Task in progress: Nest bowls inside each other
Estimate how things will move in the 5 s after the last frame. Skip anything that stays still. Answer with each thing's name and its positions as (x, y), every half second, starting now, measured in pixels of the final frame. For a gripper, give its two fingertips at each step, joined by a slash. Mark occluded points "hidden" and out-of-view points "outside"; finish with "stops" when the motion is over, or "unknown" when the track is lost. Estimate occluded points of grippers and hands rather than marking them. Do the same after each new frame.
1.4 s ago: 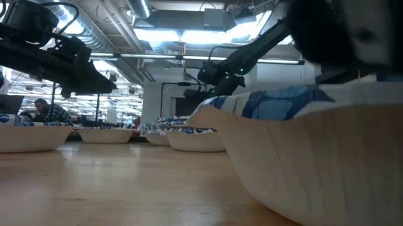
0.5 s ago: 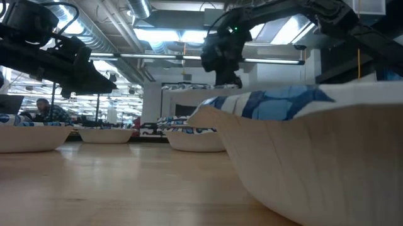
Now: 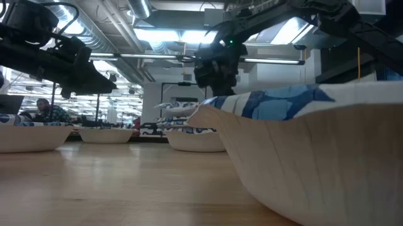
blue-patterned paper bowl: (196, 116) (198, 120) (199, 124) stops
blue-patterned paper bowl: (321, 152) (321, 152) (321, 152) (321, 152) (321, 152) (321, 152) (321, 152) (321, 152) (316, 120) (312, 99) (314, 132)
robot's right gripper: (215, 112)/(215, 112) (214, 119)/(215, 122) (208, 106)/(211, 115) (217, 53)/(216, 65) (239, 36)/(236, 50) (320, 80)/(307, 103) (308, 62)/(295, 88) (347, 70)/(328, 107) (380, 109)/(359, 145) (379, 105)/(356, 144) (383, 119)/(360, 155)

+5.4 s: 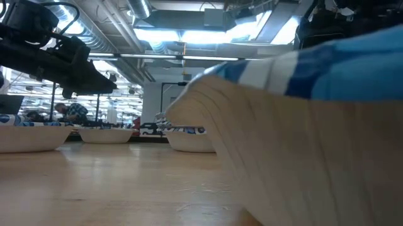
blue-patterned paper bowl: (314, 132) (306, 120) (296, 115) (295, 131) (298, 146) (298, 146) (298, 146) (298, 146) (298, 146) (298, 146) (308, 131)
robot's right gripper: (383, 123)/(368, 146) (378, 128)/(371, 139) (354, 107)/(354, 108) (342, 125)/(342, 125) (285, 140)/(285, 140) (290, 50)/(288, 62) (353, 15)/(347, 34) (402, 31)/(380, 79) outside (401, 120)/(378, 155) (389, 150)/(378, 169)

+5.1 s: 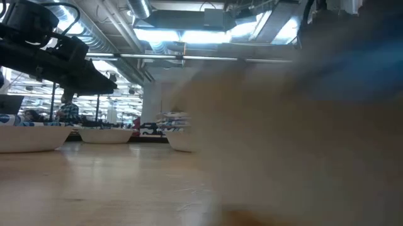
blue-patterned paper bowl: (310, 127) (296, 45) (198, 49) (201, 84) (200, 92) (198, 100) (200, 119) stops
robot's left gripper: (113, 92)/(116, 88) (113, 92)/(116, 88) (113, 92)/(116, 88) (113, 92)/(116, 88) (113, 92)/(116, 88) (113, 92)/(116, 88) (113, 92)/(116, 88) (113, 92)/(116, 88) (113, 91)/(116, 88) (116, 70)/(120, 67) (115, 71)/(120, 66)
robot's right gripper: (385, 151)/(378, 163) (312, 89)/(312, 91) (236, 74)/(236, 74) (231, 98)/(231, 98) (231, 112)/(232, 113) (227, 104)/(228, 106) (227, 107)/(231, 114) (225, 90)/(229, 92) (228, 62)/(230, 66) (254, 54)/(254, 60) (254, 54)/(254, 61)

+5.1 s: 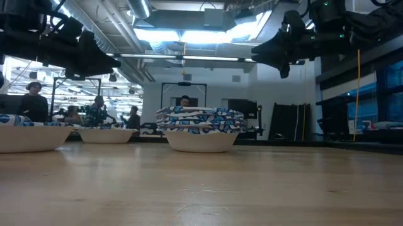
blue-patterned paper bowl: (105, 134) (105, 134) (105, 134) (105, 134) (103, 134) (101, 134) (101, 131) (113, 117) (143, 109) (178, 103) (206, 98)
robot's left gripper: (114, 72)/(120, 66) (111, 84)/(118, 82) (105, 97)/(111, 103) (101, 115)/(106, 123) (97, 127)/(101, 134) (95, 130)/(99, 136) (96, 132)/(98, 135) (119, 114)/(119, 114) (157, 63)/(157, 63) (198, 73)/(198, 73) (206, 95)/(206, 95)
robot's right gripper: (254, 55)/(254, 61) (254, 56)/(254, 62) (254, 58)/(254, 64) (254, 58)/(254, 64) (254, 58)/(254, 64) (254, 59)/(254, 65) (254, 62)/(255, 68) (254, 62)/(255, 68) (255, 67)/(256, 73) (260, 83)/(261, 89) (262, 87)/(263, 93)

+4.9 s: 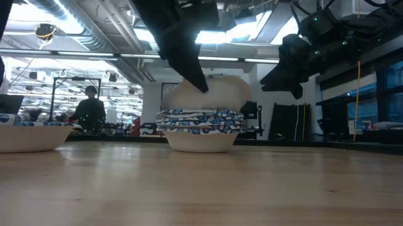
blue-patterned paper bowl: (207, 97) (206, 102) (201, 103) stops
blue-patterned paper bowl: (26, 137) (26, 137) (26, 137) (26, 137) (26, 137) (26, 137) (26, 137) (26, 137) (26, 137) (25, 136) (34, 129)
robot's left gripper: (206, 90)/(206, 90) (204, 102)/(206, 102) (188, 89)/(193, 91) (188, 89)/(193, 90) (169, 59)/(173, 58) (167, 36)/(168, 21) (161, 34)/(160, 20) (85, 102)/(88, 101) (37, 118)/(45, 121) (31, 127)/(37, 130) (43, 122)/(44, 122)

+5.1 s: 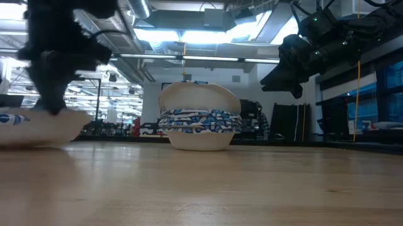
blue-patterned paper bowl: (200, 127) (200, 127) (199, 127) (197, 127) (193, 127) (187, 127) (184, 127) stops
stack of blue-patterned paper bowls: (200, 134) (200, 134) (200, 134) (198, 134) (194, 134) (187, 133) (184, 133) stops
blue-patterned paper bowl: (200, 124) (200, 124) (199, 124) (197, 124) (193, 124) (188, 125) (184, 125) stops
blue-patterned paper bowl: (200, 104) (200, 104) (199, 107) (197, 119) (194, 120) (188, 121) (184, 122) stops
blue-patterned paper bowl: (37, 127) (119, 82) (178, 74) (190, 92) (197, 96) (191, 105) (186, 109) stops
robot's left gripper: (55, 114)/(55, 114) (139, 61)/(139, 61) (186, 50)/(186, 50) (190, 84)/(190, 84) (204, 81)/(204, 81) (191, 89)/(197, 88) (180, 86)/(185, 87) (198, 65)/(203, 59) (104, 65)/(87, 53) (31, 100)/outside (7, 126)/outside

